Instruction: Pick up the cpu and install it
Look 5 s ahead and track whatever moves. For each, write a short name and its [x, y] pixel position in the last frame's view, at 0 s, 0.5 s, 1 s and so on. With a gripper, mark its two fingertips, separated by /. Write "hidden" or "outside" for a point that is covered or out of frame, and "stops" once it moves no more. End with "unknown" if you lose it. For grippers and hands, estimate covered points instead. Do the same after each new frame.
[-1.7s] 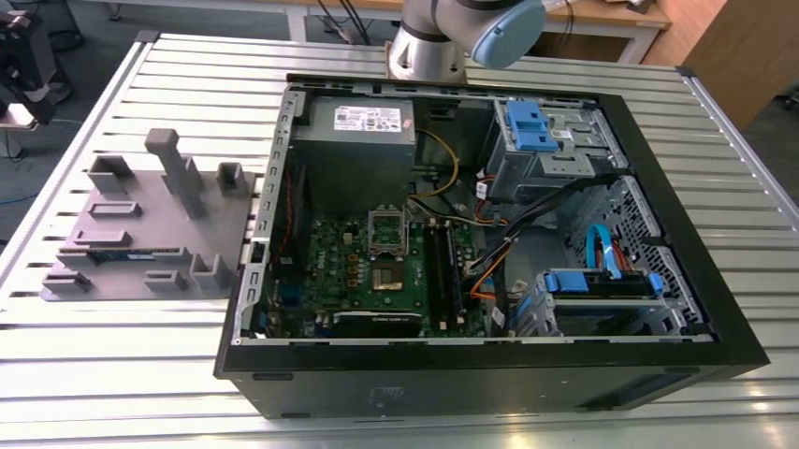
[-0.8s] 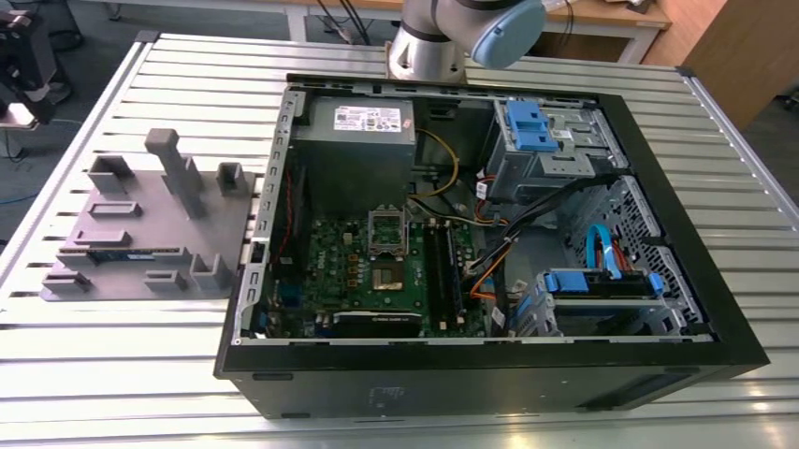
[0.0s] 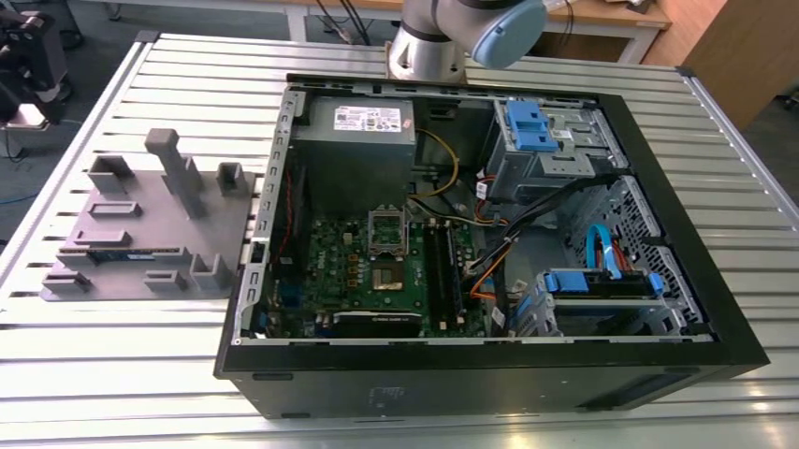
silver square CPU: [26, 117] [33, 118] [40, 118] [47, 118] [54, 118] [58, 118] [58, 118] [61, 118] [64, 118] stops
gripper: [72, 142]/[33, 142] [78, 142]/[40, 142] [85, 142]/[46, 142] [91, 142]/[52, 142] [96, 142]/[58, 142] [100, 142]/[62, 142] [100, 142]/[62, 142] [102, 142]/[64, 142] [104, 142]/[66, 142] [107, 142]/[69, 142] [111, 142]/[73, 142]

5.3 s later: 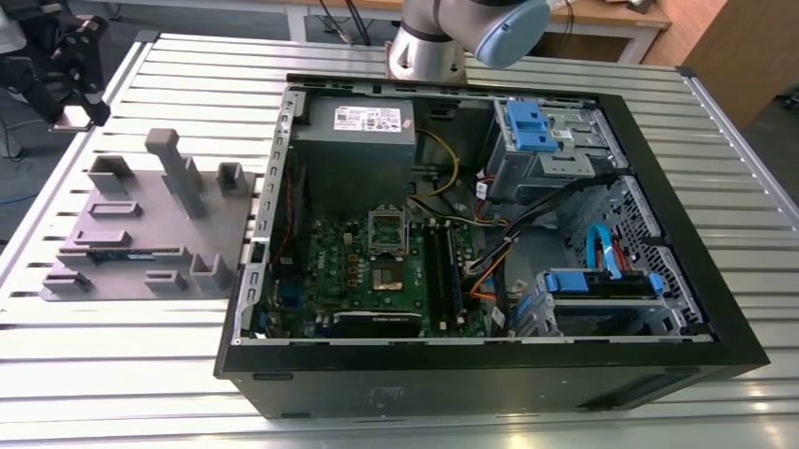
silver square CPU: [71, 118] [72, 118] [72, 118] [72, 118] [75, 118] [78, 118] [82, 118] [86, 118] [90, 118] [95, 119] [100, 120]
gripper: [113, 142]/[75, 142] [114, 142]/[76, 142] [114, 142]/[76, 142] [114, 142]/[76, 142] [115, 142]/[77, 142] [118, 142]/[80, 142] [122, 142]/[84, 142] [125, 142]/[87, 142] [129, 142]/[91, 142] [133, 142]/[95, 142] [138, 142]/[100, 142]

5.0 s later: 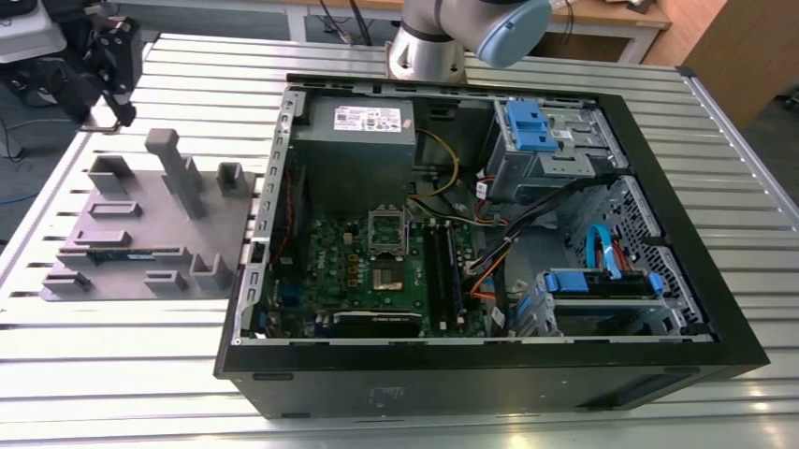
silver square CPU: [100, 120] [105, 120] [109, 120] [112, 120] [116, 120] [119, 121] [123, 121] [125, 121] [126, 121] [129, 121] [133, 121]
gripper: [138, 142]/[100, 142] [142, 142]/[104, 142] [146, 142]/[109, 142] [150, 142]/[112, 142] [154, 142]/[116, 142] [157, 142]/[119, 142] [160, 142]/[122, 142] [162, 142]/[124, 142] [162, 142]/[124, 142] [163, 142]/[125, 142] [169, 142]/[131, 142]

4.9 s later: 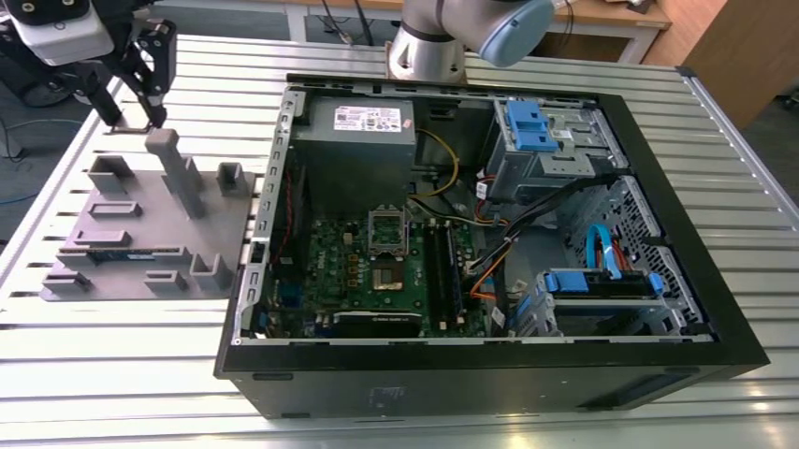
silver square CPU: [131, 121] [142, 121] [153, 122] [166, 123] [181, 124] [192, 124] [203, 125] [216, 126] [228, 127] [241, 128] [255, 128]
gripper: [167, 142]/[130, 142] [177, 142]/[139, 142] [187, 142]/[150, 142] [198, 143]/[161, 143] [209, 143]/[173, 143] [221, 143]/[184, 143] [232, 144]/[196, 144] [245, 144]/[209, 144] [257, 145]/[221, 145] [268, 145]/[232, 145] [281, 145]/[245, 145]

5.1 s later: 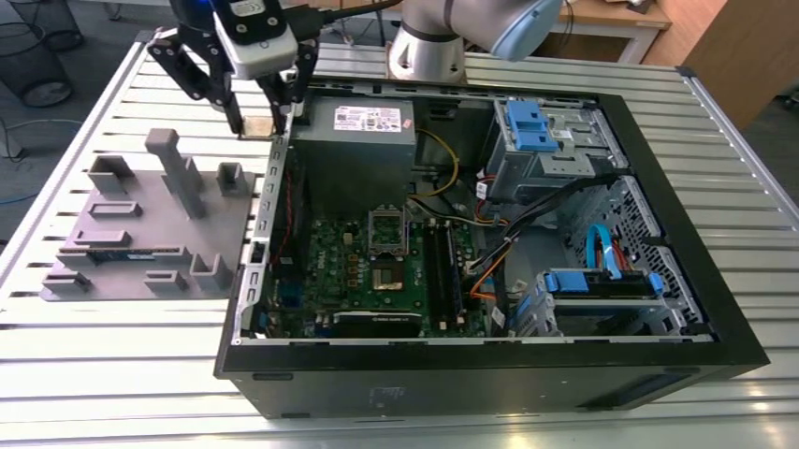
silver square CPU: [257, 128] [272, 129] [286, 130] [299, 130] [312, 131] [325, 132] [338, 132] [350, 133] [363, 133] [375, 133] [387, 134]
gripper: [284, 145]/[248, 145] [297, 145]/[261, 145] [310, 146]/[275, 146] [322, 146]/[287, 146] [334, 146]/[299, 146] [347, 146]/[312, 146] [359, 146]/[324, 146] [370, 146]/[335, 146] [382, 146]/[347, 146] [393, 147]/[359, 147] [404, 147]/[370, 147]

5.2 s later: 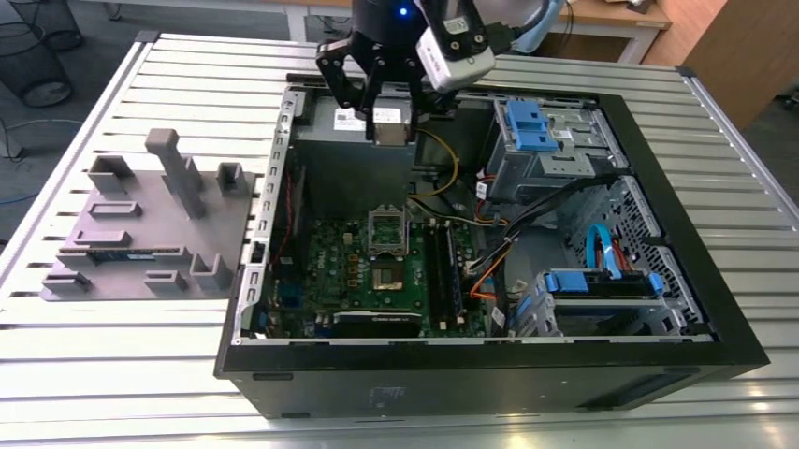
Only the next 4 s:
silver square CPU: [391, 135] [400, 135] [406, 136] [408, 137] [409, 138] [409, 142] [409, 147] [409, 152] [409, 157]
gripper: [409, 147]/[374, 147] [418, 147]/[384, 147] [425, 147]/[391, 147] [425, 147]/[391, 147] [425, 148]/[391, 149] [426, 153]/[391, 153] [426, 157]/[392, 158] [427, 163]/[392, 163] [427, 169]/[392, 169]

